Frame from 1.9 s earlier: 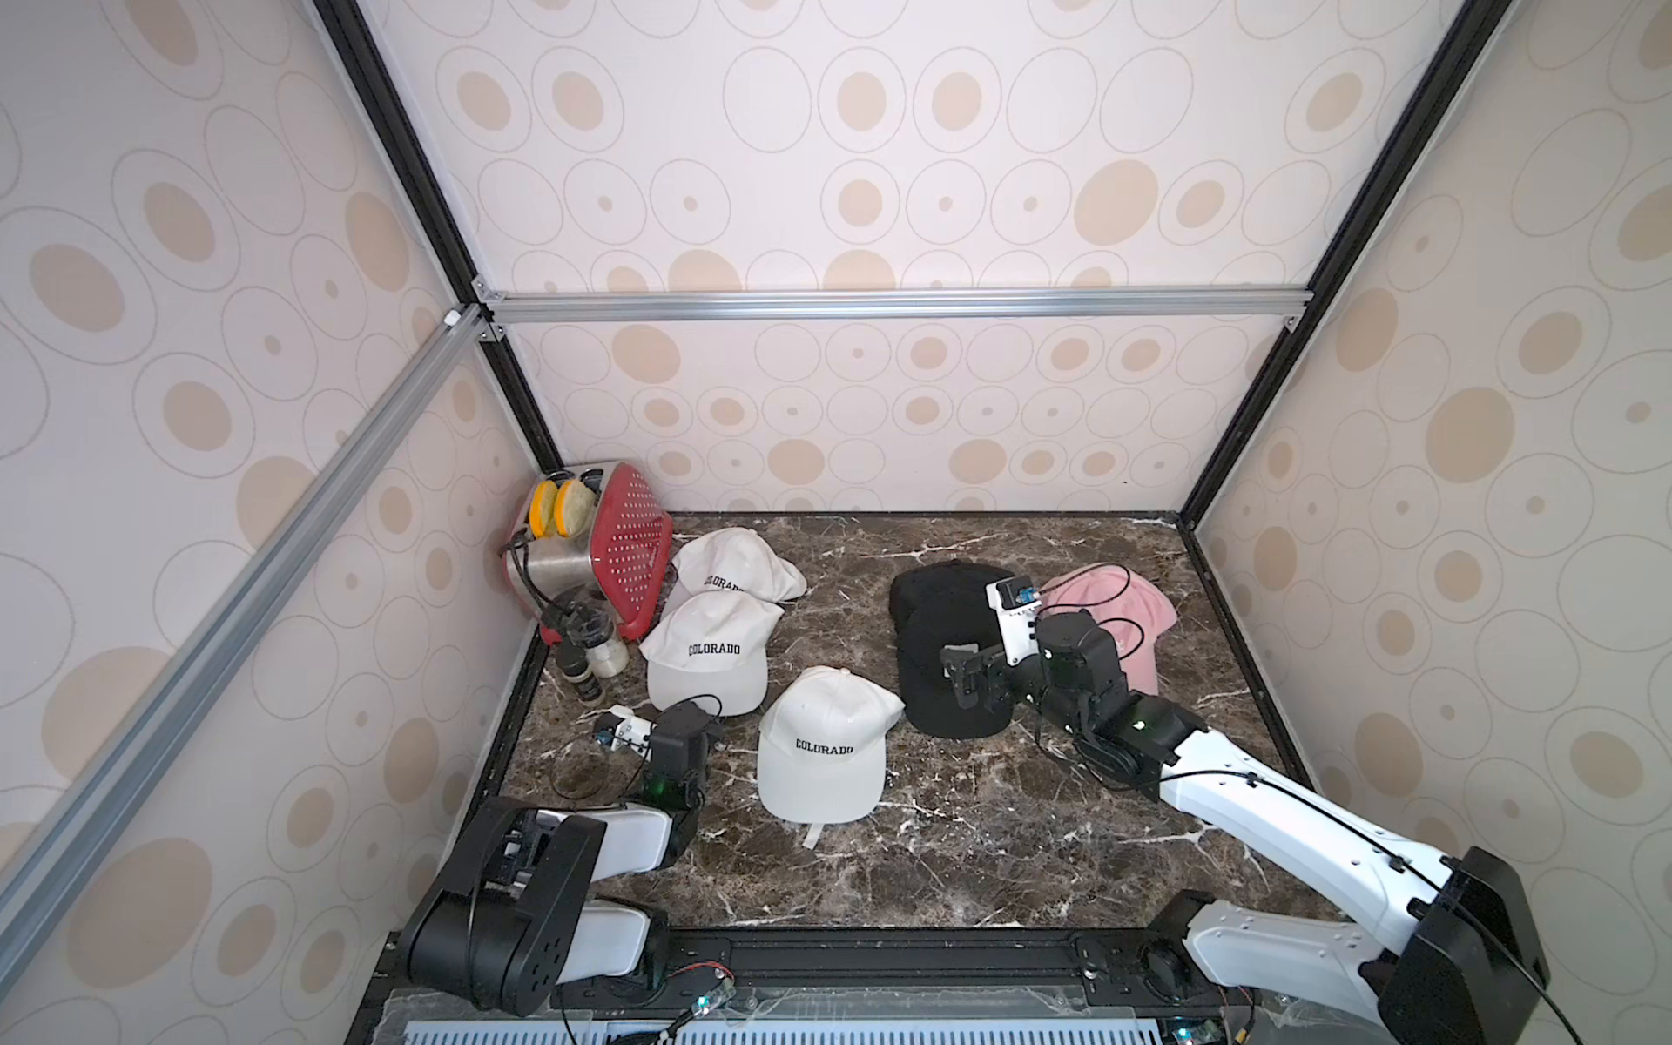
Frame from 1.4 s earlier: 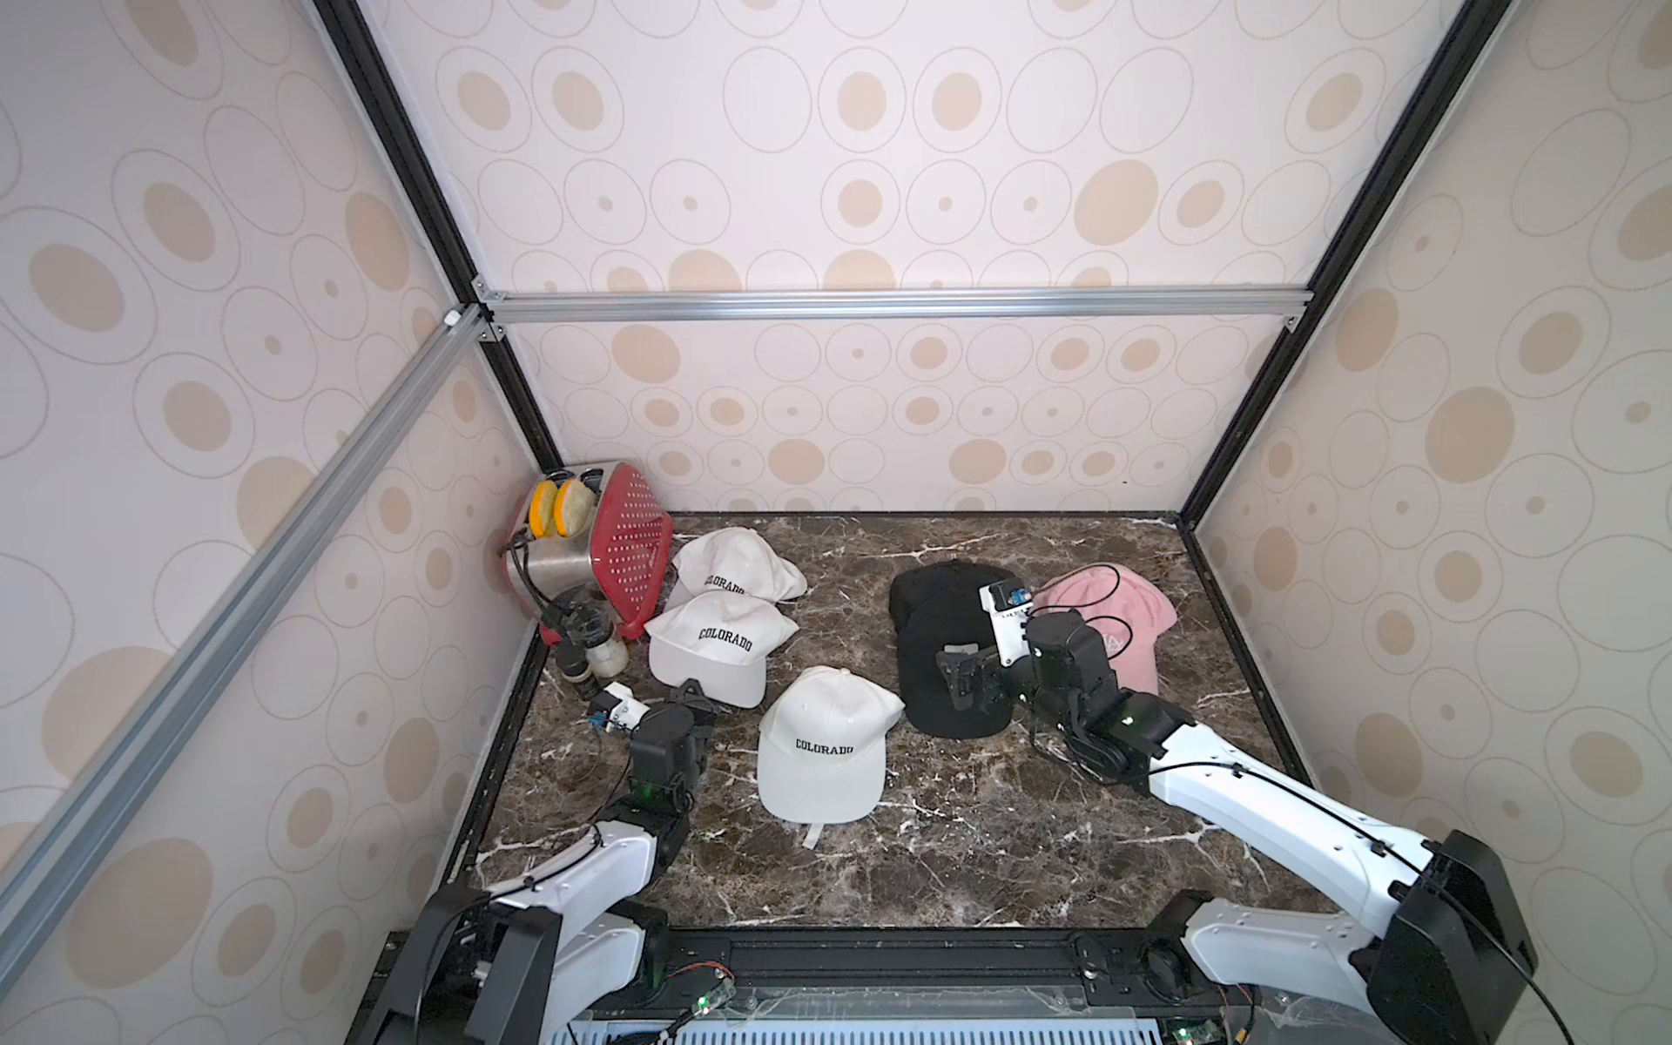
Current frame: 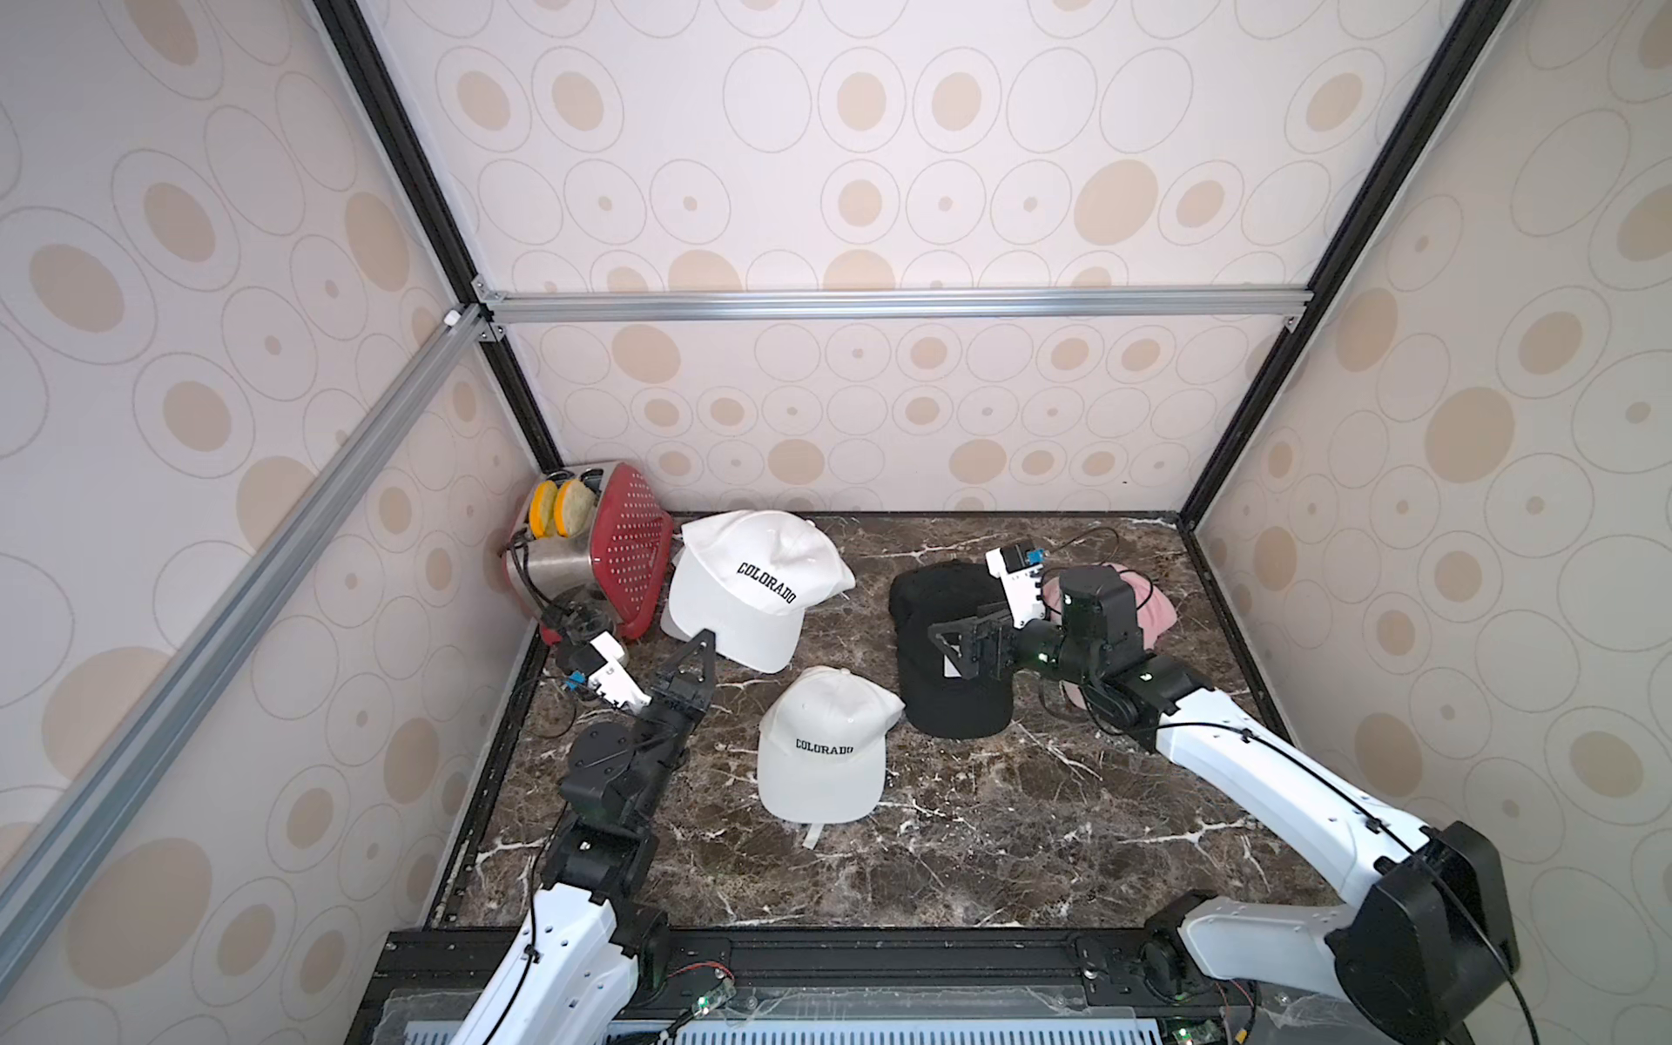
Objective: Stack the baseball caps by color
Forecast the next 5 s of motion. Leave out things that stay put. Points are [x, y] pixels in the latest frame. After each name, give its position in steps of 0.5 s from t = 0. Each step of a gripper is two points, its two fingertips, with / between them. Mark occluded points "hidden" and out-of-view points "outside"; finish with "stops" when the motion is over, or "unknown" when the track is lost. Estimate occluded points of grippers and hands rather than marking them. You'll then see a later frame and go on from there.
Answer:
white Colorado cap: [755, 588] [805, 601] [812, 611] [831, 627] [834, 629] [836, 638] [837, 641] [839, 647] stops
robot's left gripper: [709, 635]/[710, 633] [741, 646]/[742, 646] [750, 663]/[751, 662] [763, 669]/[764, 668] [765, 671]/[765, 671] [770, 681]/[771, 681] [775, 690]/[777, 689] stops
robot's right gripper: [930, 631]/[979, 613] [897, 633]/[927, 623] [888, 602]/[915, 597] [881, 591]/[894, 588] [883, 598]/[889, 595] [882, 596]/[882, 595] [871, 592]/[871, 592] [869, 600]/[870, 600] [889, 615]/[892, 613] [889, 614]/[894, 611] [885, 630]/[897, 624]

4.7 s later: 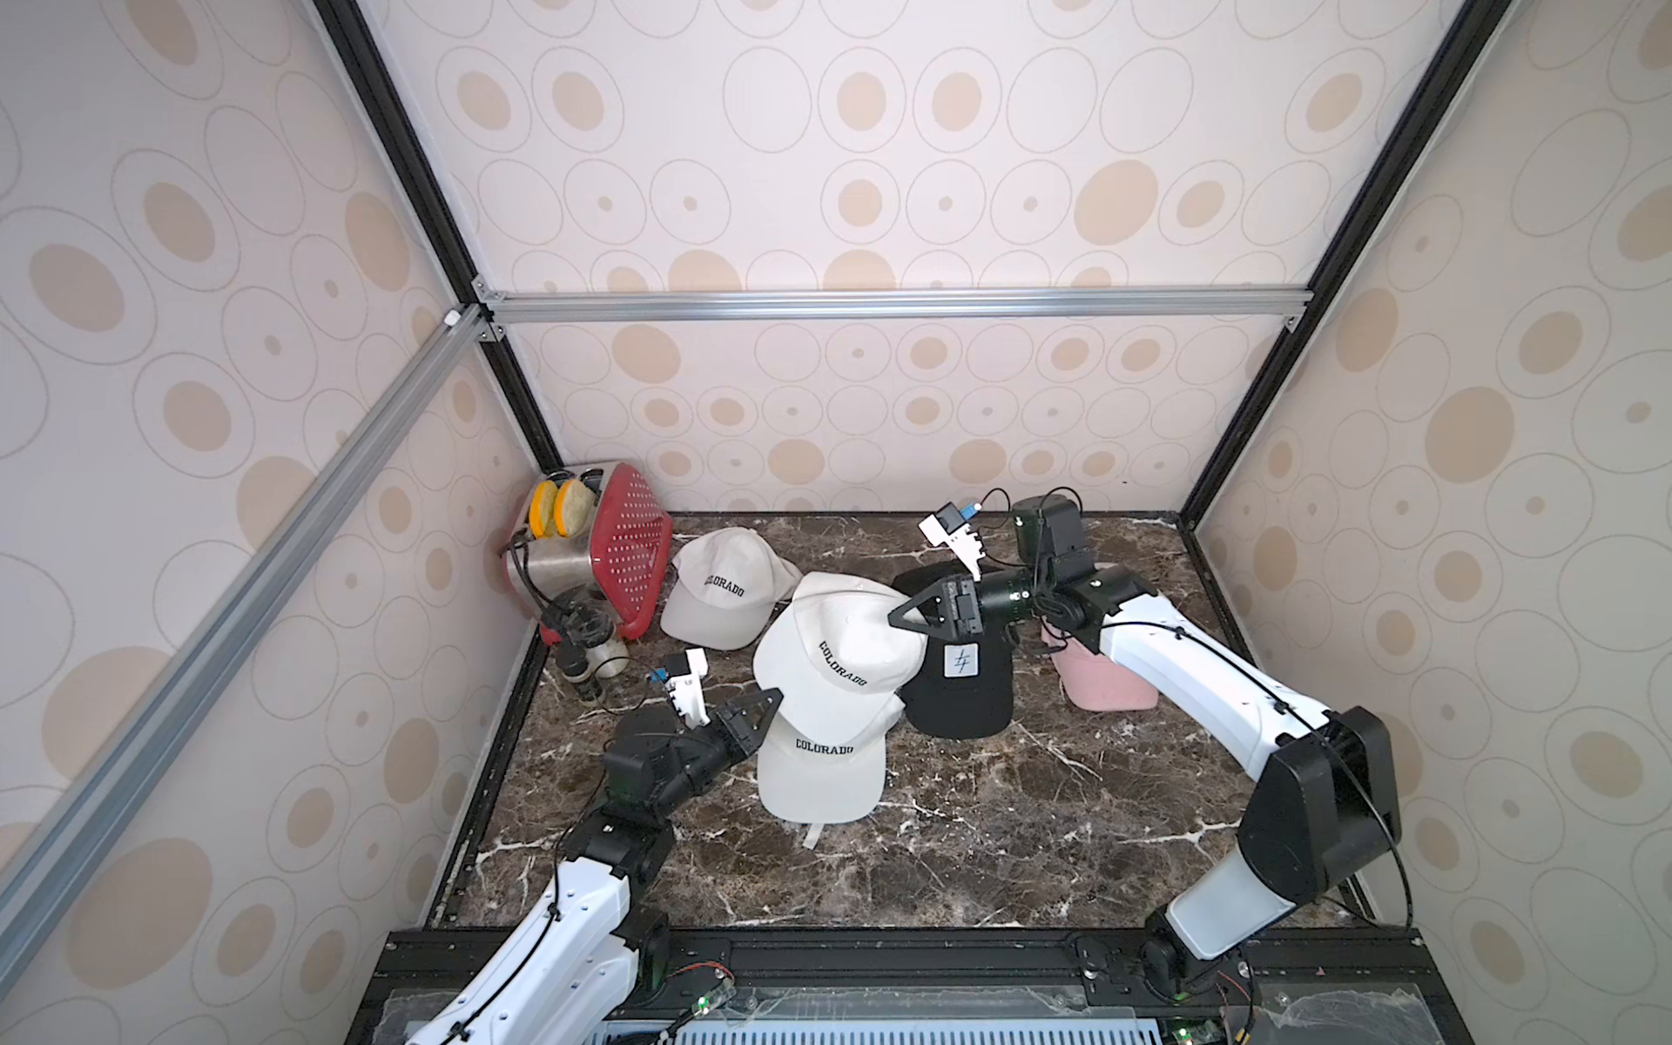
white Colorado cap: [839, 658] [841, 653] [844, 651] [847, 657] [850, 678] [842, 707] [831, 713] [839, 729] [841, 742] [837, 731] [836, 729]
robot's left gripper: [777, 694]/[778, 693] [781, 691]/[782, 690] [783, 686]/[785, 685] [781, 690]/[782, 690] [793, 730]/[794, 729] [793, 774]/[794, 772] [760, 782]/[776, 759] [718, 789]/[767, 770] [706, 779]/[771, 774] [720, 767]/[786, 767] [773, 776]/[837, 793]
robot's right gripper: [889, 620]/[897, 615] [888, 629]/[900, 621] [894, 621]/[912, 613] [901, 614]/[902, 612] [884, 624]/[885, 623] [848, 651]/[850, 649] [839, 654]/[842, 652] [832, 691]/[835, 689] [829, 706]/[832, 703] [828, 694]/[831, 691] [827, 674]/[834, 668]

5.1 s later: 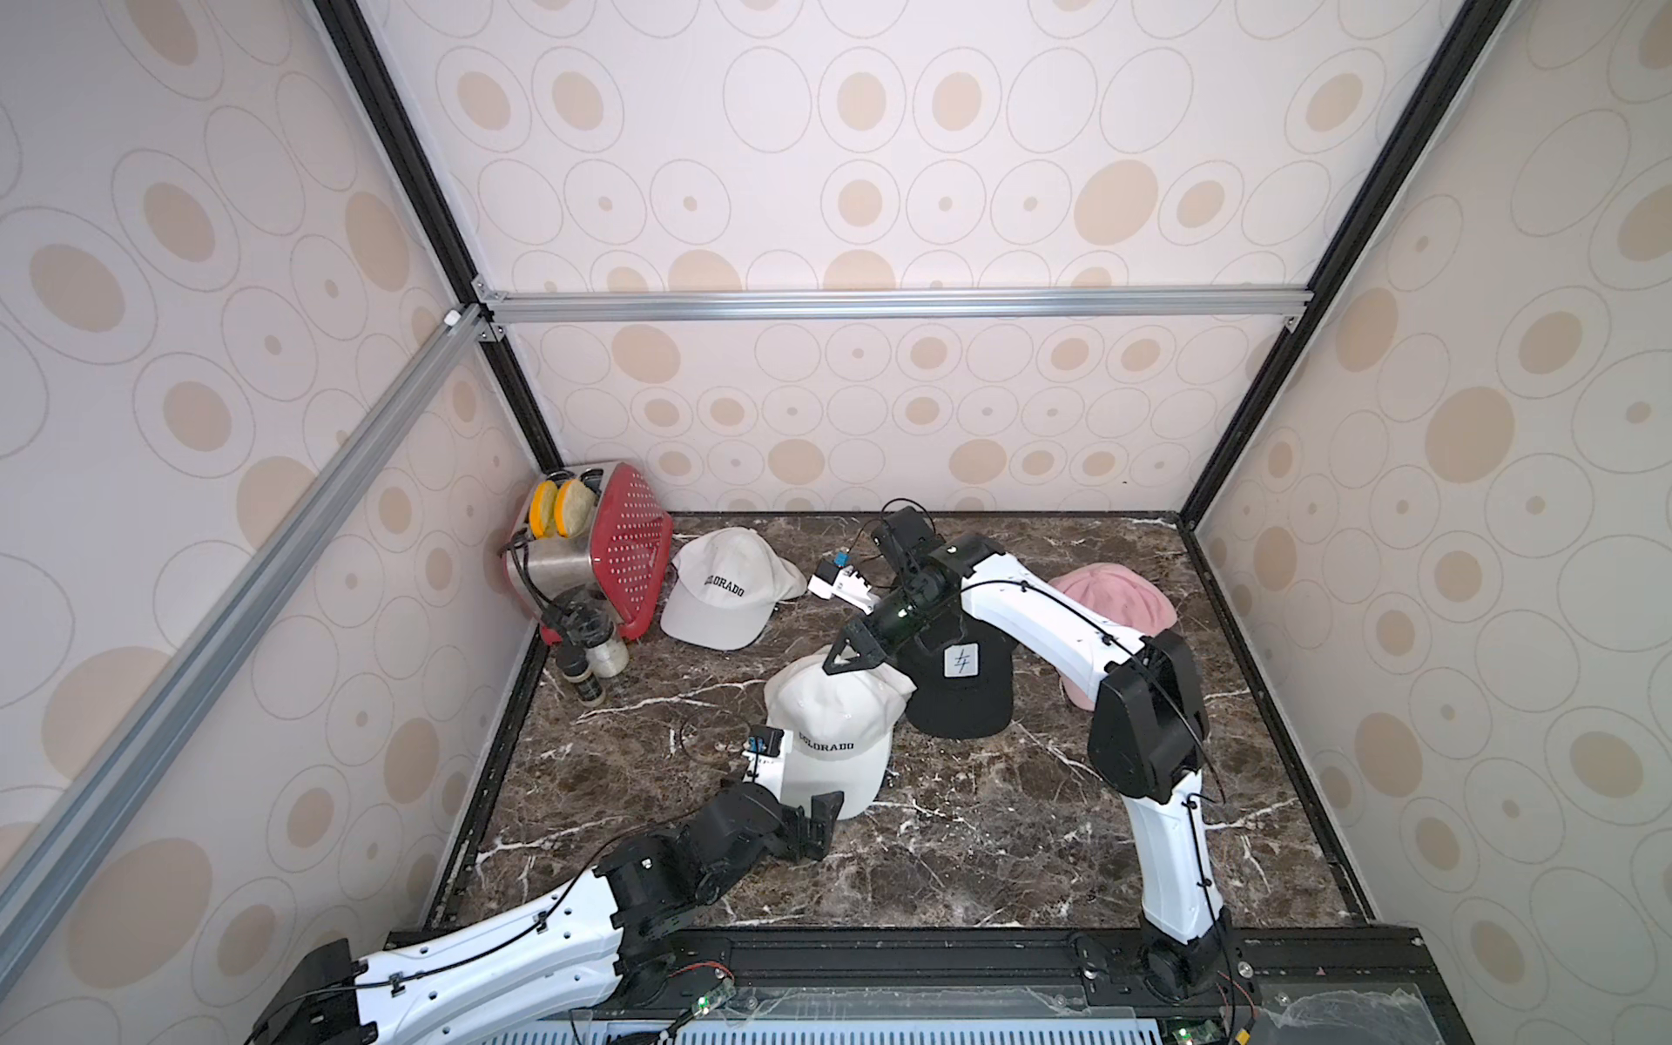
white Colorado cap: [836, 729] [839, 724] [836, 725] [836, 722] [831, 721] [829, 721] [822, 727] [818, 733] [818, 734] [818, 734] [797, 764]
robot's left gripper: [776, 777]/[839, 795] [780, 783]/[841, 798] [784, 778]/[845, 792] [738, 700]/[800, 686] [744, 669]/[804, 655] [762, 675]/[820, 666] [735, 668]/[797, 654] [717, 669]/[779, 650] [657, 713]/[722, 682] [640, 744]/[705, 709] [630, 738]/[694, 700]
robot's right gripper: [826, 671]/[832, 666] [841, 660]/[846, 655] [839, 660]/[852, 648] [860, 644]/[895, 610] [851, 698]/[878, 658] [840, 701]/[868, 665] [840, 711]/[866, 675] [841, 710]/[870, 671] [856, 639]/[902, 602] [833, 663]/[863, 618] [798, 684]/[817, 633]

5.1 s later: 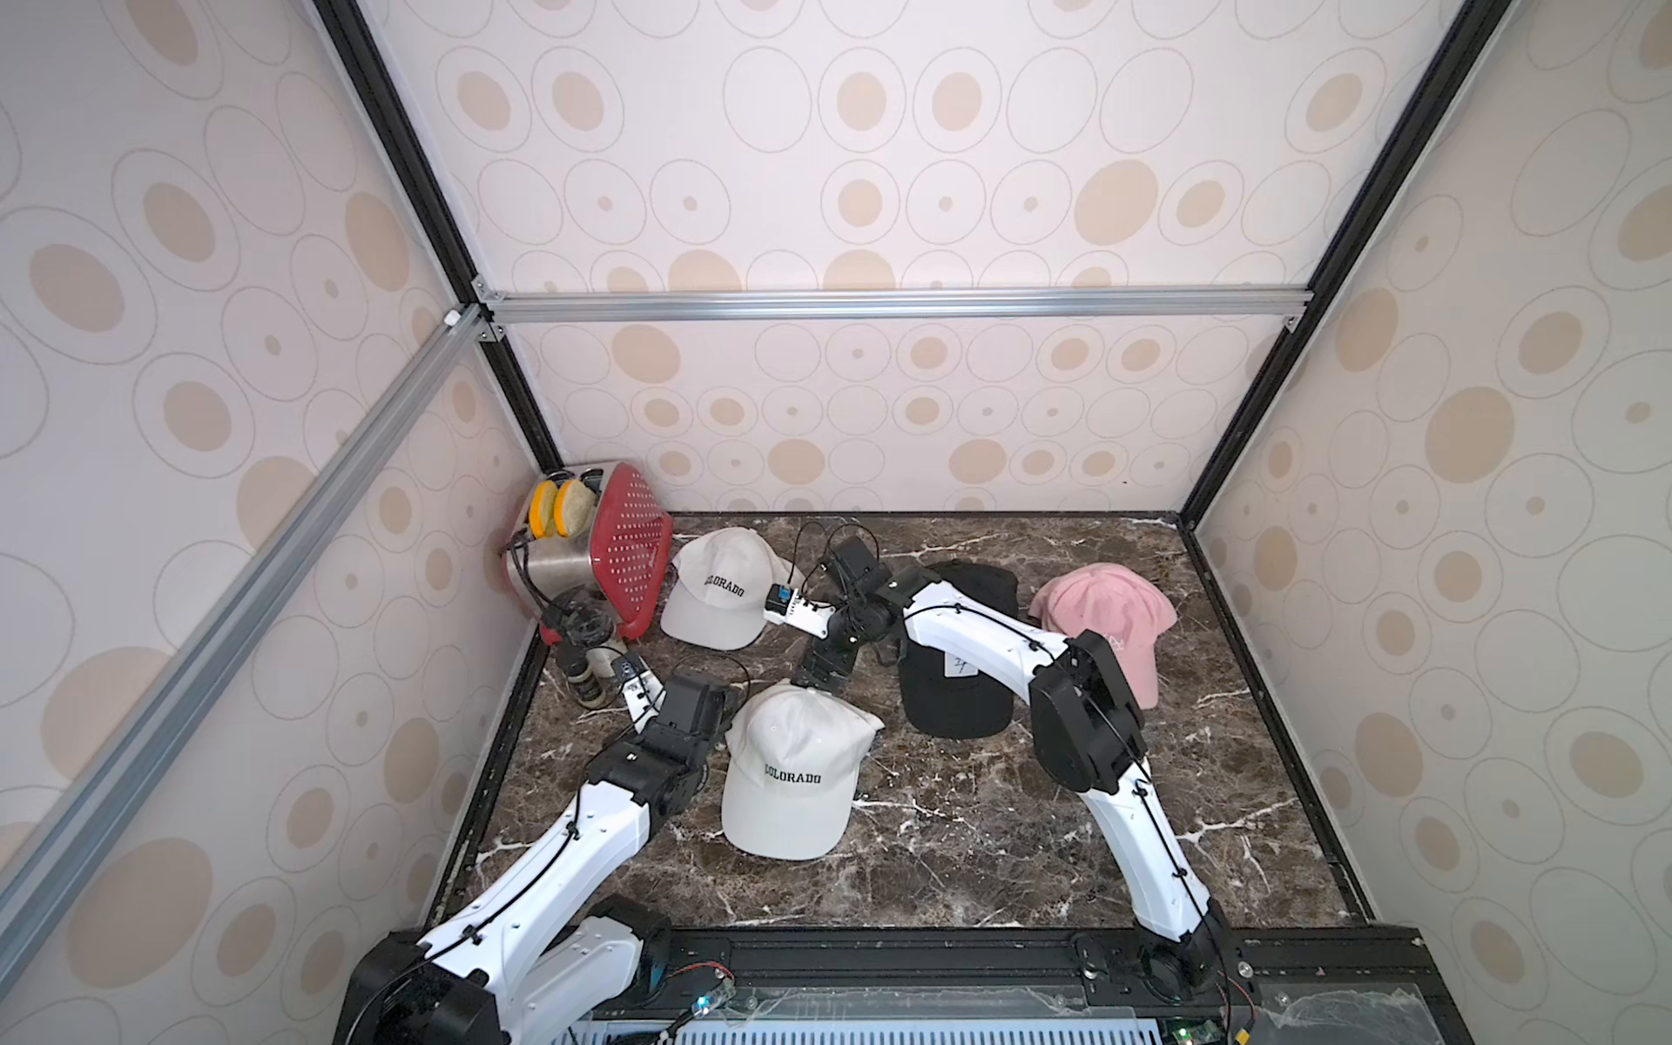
white Colorado cap: [729, 588] [729, 588] [729, 588] [729, 588] [729, 588] [735, 578] [743, 567] [752, 559] [755, 522] [797, 557] [836, 585]
robot's left gripper: [630, 735]/[695, 696] [652, 682]/[714, 647] [659, 661]/[714, 620] [676, 669]/[716, 630] [690, 660]/[716, 630] [691, 638]/[710, 613] [701, 599]/[703, 595] [712, 570]/[713, 567] [715, 530]/[716, 528] [749, 573]/[751, 572] [761, 613]/[762, 613]
robot's right gripper: [793, 683]/[811, 633] [819, 646]/[854, 597] [928, 610]/[991, 584] [969, 651]/[1030, 635] [976, 660]/[1037, 644] [982, 663]/[1045, 647] [982, 663]/[1045, 647] [985, 665]/[1049, 653] [989, 662]/[1052, 652] [971, 615]/[1016, 613] [951, 588]/[968, 597]

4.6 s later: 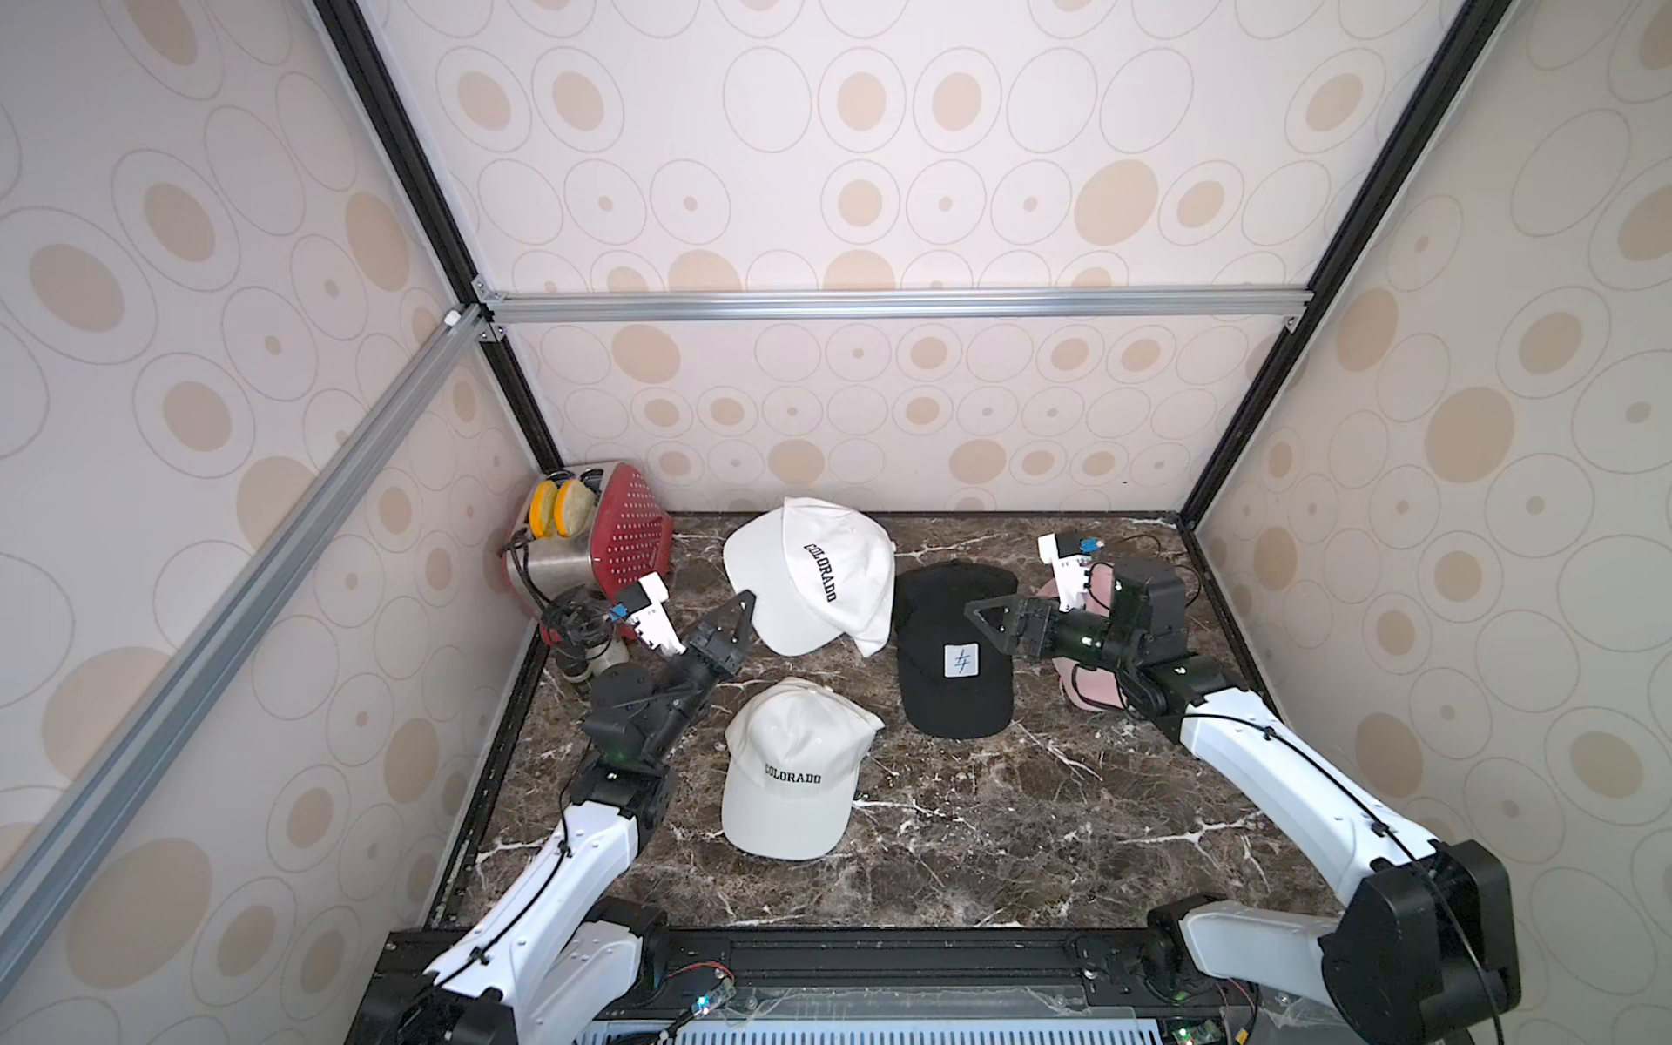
white Colorado cap: [812, 575] [840, 586] [857, 588] [859, 601] [861, 614] [871, 627] [892, 639] [891, 649] [877, 653] [860, 656] [812, 693]
robot's left gripper: [750, 595]/[751, 594] [770, 610]/[770, 609] [778, 611]/[778, 611] [781, 628]/[782, 627] [783, 639]/[785, 638] [784, 637]/[785, 636] [777, 653]/[795, 643] [811, 671]/[831, 660] [820, 654]/[830, 653] [808, 655]/[808, 655] [755, 703]/[756, 702]
robot's right gripper: [967, 608]/[1005, 609] [949, 580]/[961, 590] [924, 572]/[929, 586] [923, 566]/[921, 572] [923, 582]/[923, 585] [915, 596]/[917, 598] [918, 600]/[918, 599] [917, 617]/[916, 616] [901, 625]/[900, 623] [898, 631]/[897, 628] [874, 644]/[874, 642]

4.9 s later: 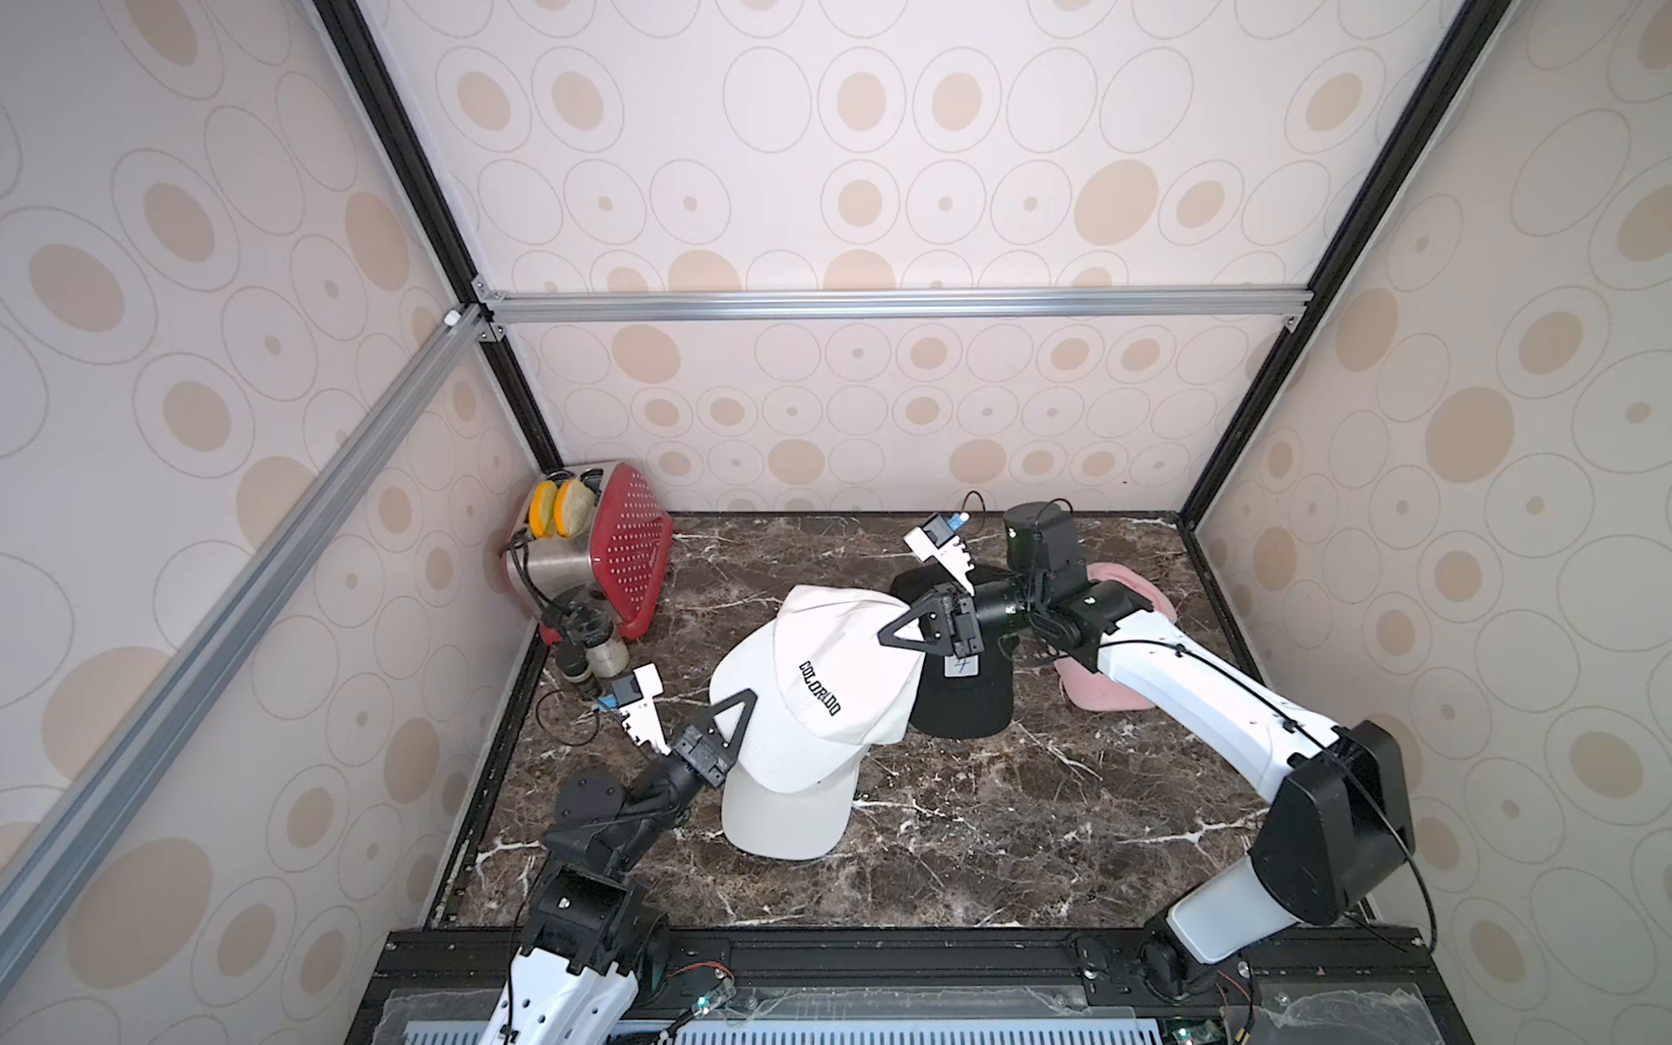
white Colorado cap: [794, 768] [794, 768] [794, 768] [786, 746] [773, 725] [760, 713] [758, 705] stops
white Colorado cap: [818, 684] [789, 729] [778, 781] [775, 755] [764, 727] [752, 716] [748, 700] [743, 685] stops
robot's left gripper: [751, 694]/[752, 693] [731, 741]/[732, 739] [721, 792]/[723, 790] [714, 779]/[715, 777] [713, 743]/[715, 741] [704, 738]/[705, 736] [687, 719]/[687, 717] stops
robot's right gripper: [882, 636]/[881, 634] [833, 668]/[833, 667] [818, 717]/[820, 714] [802, 699]/[804, 697] [800, 647]/[806, 642] [816, 676]/[841, 656] [822, 662]/[852, 644] [808, 647]/[834, 640] [774, 655]/[797, 645] [757, 663]/[771, 655] [754, 666]/[767, 658]

